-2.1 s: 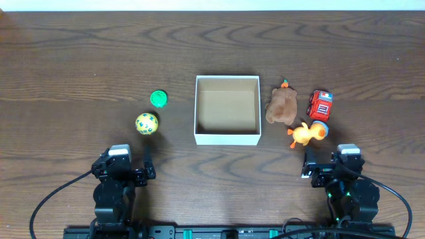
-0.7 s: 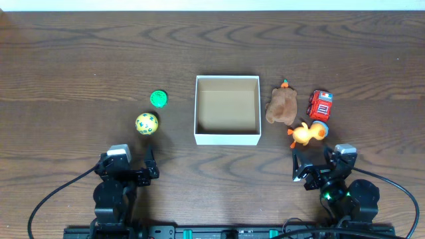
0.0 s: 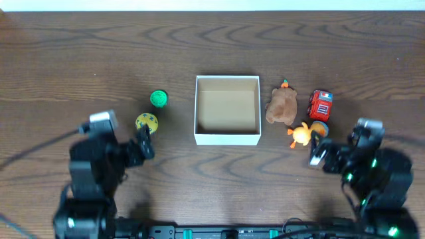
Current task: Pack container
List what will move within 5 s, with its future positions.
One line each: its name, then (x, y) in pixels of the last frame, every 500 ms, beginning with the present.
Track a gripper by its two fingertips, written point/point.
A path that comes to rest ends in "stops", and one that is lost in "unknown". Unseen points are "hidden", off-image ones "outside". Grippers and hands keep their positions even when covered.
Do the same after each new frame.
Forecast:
brown capybara plush: (282, 104) (282, 104) (282, 104) hidden hidden hidden (217, 100) stops
robot's left gripper: (110, 132)/(145, 124) (110, 123)/(146, 116) stops
robot's right gripper: (314, 129)/(348, 133) (296, 89)/(331, 90) (270, 104)/(300, 106) (278, 104)/(289, 105) (239, 84)/(252, 82) (213, 101)/(224, 102) (204, 97)/(227, 97) (257, 77)/(287, 82) (329, 90)/(358, 106) (311, 104)/(337, 117) (310, 107)/(328, 116)

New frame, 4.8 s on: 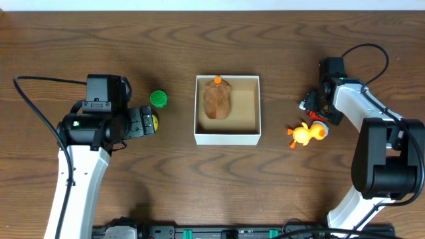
red toy fire truck: (319, 107) (321, 105) (285, 65) hidden (241, 104) stops
yellow duck with blue cap: (308, 133) (308, 133) (308, 133) (308, 133) (308, 133) (308, 133) (308, 133) (308, 133) (306, 132) (306, 132) (289, 107)
robot's right gripper: (309, 107)/(330, 117) (311, 109)/(330, 117) (269, 81)/(292, 85) (228, 103)/(249, 105) (232, 98)/(255, 100) (257, 89)/(284, 94) (318, 109)/(345, 124) (306, 128)/(323, 139) (305, 128)/(321, 139) (302, 130)/(313, 138) (294, 107)/(294, 107)

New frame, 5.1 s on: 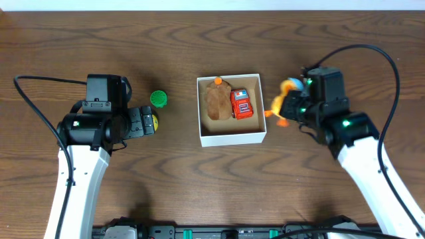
yellow duck with blue cap: (284, 101) (244, 118) (244, 114) (240, 117) (237, 121) stops
yellow ball with blue marks: (147, 123) (147, 123) (147, 123) (147, 123) (147, 123) (147, 123) (147, 123) (147, 123) (147, 123) (146, 124) (163, 86)
robot's left gripper: (111, 126)/(147, 120) (111, 126)/(147, 120) (111, 126)/(147, 120) (111, 126)/(147, 120) (111, 126)/(147, 120) (111, 126)/(147, 120) (112, 127)/(147, 119) (114, 113)/(149, 106) (129, 126)/(158, 122) (139, 127)/(151, 126) (158, 90)/(171, 91)
robot's right gripper: (283, 99)/(283, 99) (245, 113)/(245, 113) (245, 108)/(245, 108) (240, 115)/(240, 115) (231, 101)/(245, 107) (295, 99)/(315, 114) (321, 102)/(346, 127) stops

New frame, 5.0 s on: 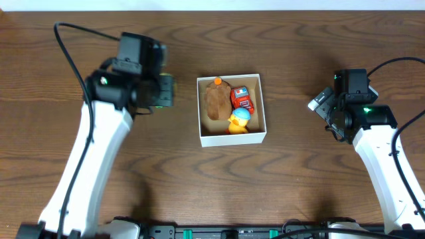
yellow ball with blue marks: (163, 86) hidden hidden (218, 130) stops
green ridged round toy: (159, 99) hidden hidden (159, 99) (159, 99) (159, 99) (159, 99) (159, 99) (159, 100) hidden (245, 98)
robot's left gripper: (158, 90)/(171, 91) (207, 109)/(219, 113) (201, 115)/(230, 125) (152, 98)/(185, 102) (140, 100)/(170, 100) (146, 100)/(172, 101) (148, 99)/(172, 100) (151, 100)/(167, 100) (150, 102)/(165, 103) (173, 88)/(191, 92) (241, 101)/(256, 110)

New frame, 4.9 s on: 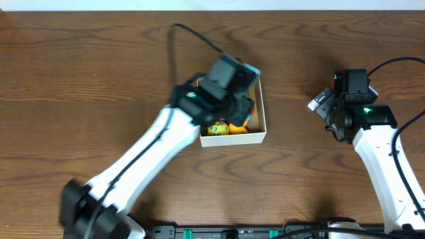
green ridged round toy: (244, 98) (247, 99) (249, 101) stops
robot's left gripper: (234, 99)/(250, 108) (239, 86)/(262, 102) (194, 80)/(226, 100) (129, 103)/(167, 117) (126, 101)/(165, 114) (89, 102)/(134, 105) (110, 141)/(148, 143) (118, 152)/(153, 154) stops
robot's right gripper: (321, 102)/(346, 127) (321, 102)/(346, 127) (321, 102)/(346, 127) (321, 102)/(346, 127) (321, 102)/(346, 127) (321, 102)/(346, 127) (321, 102)/(346, 126) (321, 102)/(346, 127) (321, 102)/(346, 127) (321, 102)/(346, 127) (328, 105)/(354, 129)

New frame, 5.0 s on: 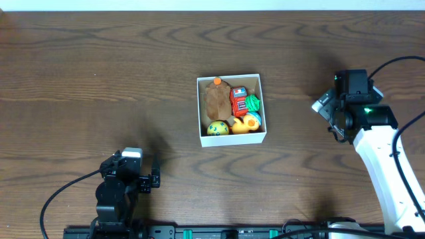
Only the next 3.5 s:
robot's right gripper: (328, 105)/(354, 129) (355, 119)/(390, 145) (330, 142)/(368, 153) (322, 150)/(357, 158) (319, 153)/(354, 161) stops

